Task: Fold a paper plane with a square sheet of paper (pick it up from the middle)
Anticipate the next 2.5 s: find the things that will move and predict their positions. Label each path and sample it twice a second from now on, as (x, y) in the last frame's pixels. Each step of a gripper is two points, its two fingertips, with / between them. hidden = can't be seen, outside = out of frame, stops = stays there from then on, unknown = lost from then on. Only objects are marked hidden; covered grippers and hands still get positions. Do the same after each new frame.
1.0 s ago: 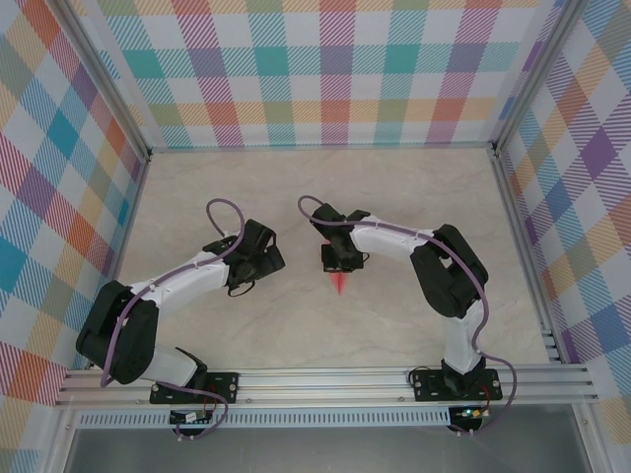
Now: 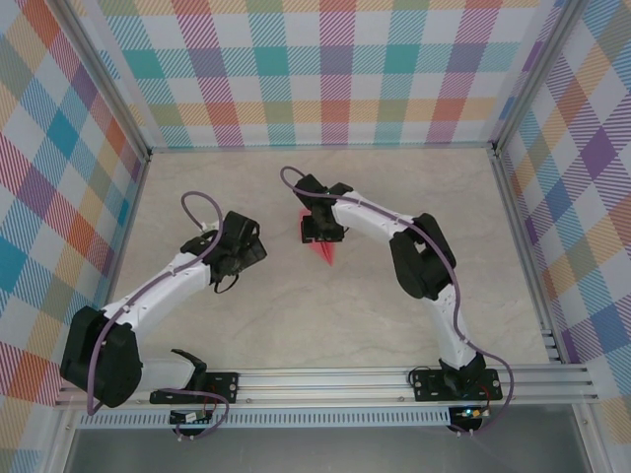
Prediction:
robot's left gripper: (220, 266)/(253, 250) (185, 235)/(219, 218) (180, 249)/(215, 240) (199, 238)/(232, 235) stops
robot's right gripper: (310, 239)/(327, 238) (367, 197)/(404, 201) (436, 234)/(471, 242) (429, 229)/(464, 234) (420, 226)/(453, 228) (419, 225)/(452, 226)

